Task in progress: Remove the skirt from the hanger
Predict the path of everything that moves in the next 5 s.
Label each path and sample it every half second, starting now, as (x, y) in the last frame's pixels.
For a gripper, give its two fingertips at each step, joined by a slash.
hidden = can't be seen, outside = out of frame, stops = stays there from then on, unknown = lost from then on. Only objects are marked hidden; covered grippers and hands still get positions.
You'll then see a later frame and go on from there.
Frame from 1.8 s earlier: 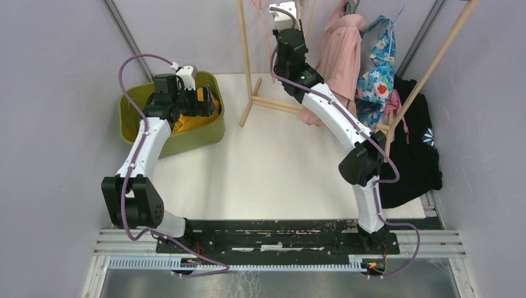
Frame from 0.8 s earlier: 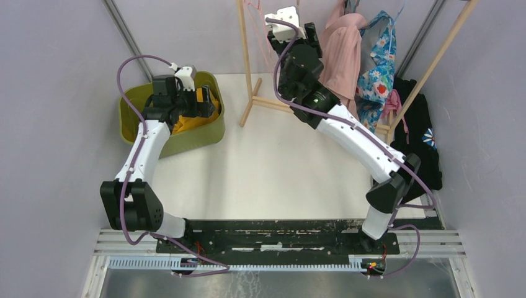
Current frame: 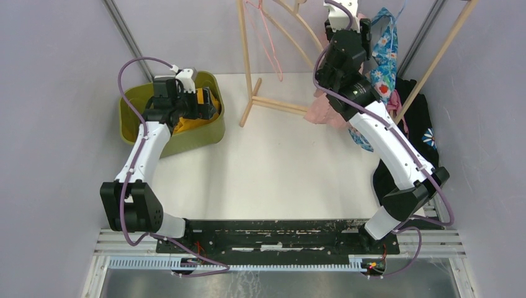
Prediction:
pink ruffled skirt: (339, 72) (331, 74) (322, 76) (320, 76) (324, 71) (320, 71) (317, 74) (317, 71) (325, 68) (340, 63) (338, 57)
grey-blue plastic hanger: (355, 16) (354, 16) (353, 16) (353, 15) (353, 12) (352, 12) (352, 13) (351, 12) (348, 10) (346, 8) (345, 7)
blue floral garment: (376, 77) (373, 81) (370, 85) (367, 89) (366, 81) (368, 81) (369, 84) (368, 79) (372, 85) (380, 81) (381, 79)
pink wire hanger: (265, 35) (265, 33) (264, 31) (261, 31) (262, 35) (261, 35) (257, 31) (257, 28) stops
robot's left gripper: (195, 108)/(216, 110) (196, 109)/(216, 110) (196, 109)/(216, 111) (198, 110)/(218, 112) (199, 110)/(219, 112) (199, 110)/(219, 112) (199, 110)/(219, 113) (201, 111)/(221, 113) (203, 113)/(223, 116) stops
robot's right gripper: (352, 32)/(370, 33) (363, 31)/(381, 32) (350, 42)/(367, 41) (374, 31)/(391, 34) (355, 32)/(371, 35) (349, 27)/(362, 31) (354, 23)/(366, 28) (336, 22)/(348, 27) (346, 33)/(358, 38) (360, 26)/(375, 30) (360, 39)/(365, 39)

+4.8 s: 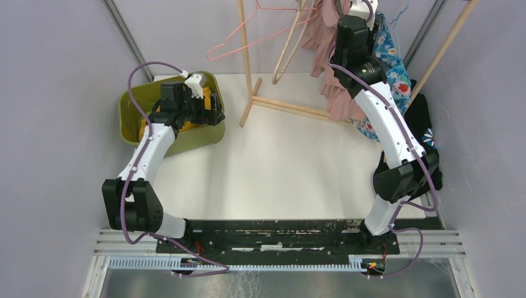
pink ruffled skirt: (337, 58) (340, 57) (339, 55) (337, 53) (339, 55) (320, 58) (336, 54) (341, 62) (343, 94) (330, 145) (312, 162)
grey-blue plastic hanger: (345, 7) hidden hidden hidden hidden (324, 5) (340, 12) (347, 16) (348, 49) (324, 100) (296, 118)
blue floral garment: (383, 77) (377, 83) (373, 84) (374, 78) (376, 84) (369, 84) (380, 67) (380, 80) (392, 78) (373, 73) (375, 81)
light blue wire hanger: (394, 26) (393, 25) (391, 23) (391, 21) (393, 26) (389, 23) (390, 22) (390, 25) (393, 34) stops
robot's left gripper: (205, 113)/(224, 116) (205, 114)/(224, 117) (205, 114)/(224, 117) (205, 114)/(224, 117) (206, 114)/(225, 117) (207, 115)/(226, 118) (207, 115)/(226, 118) (208, 115)/(226, 118) (213, 115)/(231, 119) (233, 104)/(249, 113) (250, 111)/(266, 121)
robot's right gripper: (358, 36)/(372, 39) (362, 40)/(364, 40) (363, 34)/(365, 34) (371, 27)/(373, 27) (374, 31)/(376, 30) (353, 36)/(355, 35) (361, 38)/(362, 37) (367, 46)/(368, 45) (378, 85)/(380, 84) (352, 126)/(354, 125) (326, 139)/(327, 138)

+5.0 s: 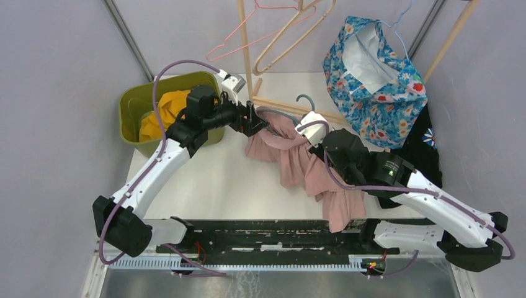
pink ruffled skirt: (311, 163) (307, 164) (306, 165) (308, 168) (311, 173) (314, 179) (313, 178) (308, 173) (306, 168) (302, 166) (300, 165)
grey-blue plastic hanger: (294, 119) (291, 120) (289, 121) (288, 125) (287, 132) (286, 138) (282, 138) (279, 133) (276, 130) (276, 126) (275, 122)
light blue wire hanger: (392, 35) (387, 29) (385, 26) (386, 28) (387, 30) (389, 32) (389, 32) (389, 31) stops
robot's left gripper: (251, 112)/(267, 122) (244, 115)/(262, 125) (242, 115)/(260, 125) (248, 115)/(261, 133) (256, 129)/(256, 156) (263, 131)/(261, 156) (269, 130)/(264, 155) (268, 141)/(263, 164) (272, 137)/(268, 155) (271, 139)/(270, 149) (272, 134)/(272, 143)
robot's right gripper: (321, 140)/(322, 139) (319, 140)/(320, 139) (322, 139)/(323, 138) (320, 142)/(321, 141) (320, 147)/(321, 146) (322, 148)/(323, 147) (317, 145)/(318, 144) (315, 137)/(316, 136) (312, 132)/(313, 130) (313, 129)/(313, 128) (313, 127)/(314, 125)

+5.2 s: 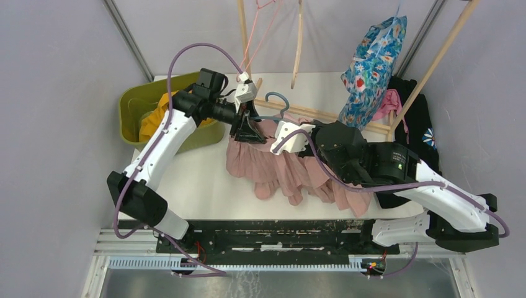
pink ruffled skirt: (299, 165) (284, 154) (269, 143) (269, 140) (278, 142) (280, 141) (278, 134) (270, 120) (273, 119) stops
grey-blue plastic hanger: (275, 120) (271, 106) (268, 92) (264, 90) (263, 95) (272, 97) (275, 96) (266, 88) stops
robot's left gripper: (268, 132)/(267, 142) (261, 130)/(262, 140) (243, 93)/(249, 100) (237, 91)/(245, 97) (247, 106)/(248, 108) (249, 111)/(250, 113) (255, 118)/(256, 120) (247, 108)/(248, 109) stops
robot's right gripper: (311, 123)/(311, 122) (301, 125)/(302, 124) (290, 107)/(291, 106) (290, 101)/(290, 100) (292, 101)/(293, 100) (306, 100)/(307, 99) (296, 97)/(305, 86) (304, 98)/(324, 79) (282, 92)/(302, 79) (275, 93)/(294, 81) (273, 93)/(286, 85)

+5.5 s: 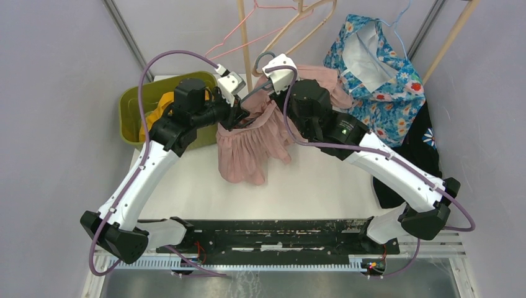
pink ruffled skirt: (275, 120) (287, 98) (302, 73) (287, 99) (265, 132) (263, 139) (265, 137) (265, 138) (260, 138) (259, 139) (263, 141)
grey-blue plastic hanger: (265, 86) (265, 73) (265, 59) (263, 76) (259, 97) (258, 105) (258, 102) (255, 104) (255, 104) (254, 105) (257, 110)
robot's left gripper: (248, 111)/(250, 112) (256, 87)/(258, 89) (260, 80)/(262, 81) (256, 98)/(258, 100) (239, 120)/(240, 121) (238, 127)/(239, 129) (237, 121)/(238, 123) (237, 124)/(238, 126) (237, 123)/(238, 124) (237, 124)/(238, 125) (237, 129)/(238, 131)
robot's right gripper: (282, 87)/(282, 87) (256, 84)/(256, 84) (256, 83)/(256, 83) (277, 78)/(277, 78) (308, 73)/(308, 73) (305, 70)/(307, 68) (310, 81)/(326, 69) (318, 66)/(340, 51) (290, 94)/(305, 79) (283, 104)/(296, 90) (292, 96)/(292, 96)

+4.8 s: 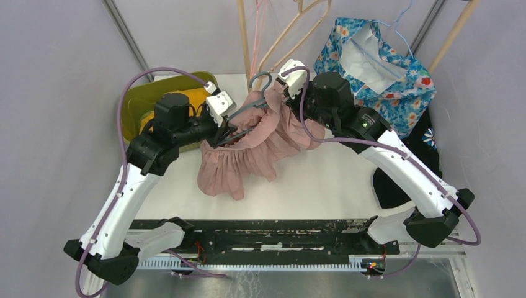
pink ruffled skirt: (260, 140) (268, 144) (263, 147) (263, 145) (257, 140) (255, 140) (253, 145) (252, 141) (261, 142) (268, 166) (268, 168)
grey-blue plastic hanger: (254, 106) (261, 116) (257, 118) (255, 116) (253, 108) (251, 108) (251, 109) (247, 106) (252, 111) (262, 137) (265, 137)
robot's left gripper: (236, 125)/(237, 127) (241, 134)/(242, 136) (233, 136)/(234, 138) (230, 136)/(231, 138) (223, 129)/(225, 131) (218, 130)/(219, 132) (217, 127)/(219, 129) (221, 124)/(223, 126) (232, 126)/(233, 128) (239, 144)/(240, 146) (243, 141)/(244, 143)
robot's right gripper: (288, 99)/(288, 99) (306, 89)/(306, 89) (317, 93)/(317, 93) (318, 85)/(318, 85) (322, 76)/(322, 76) (313, 86)/(313, 86) (314, 95)/(314, 95) (297, 107)/(303, 101) (322, 106)/(341, 85) (306, 124)/(317, 103) (304, 130)/(313, 111)

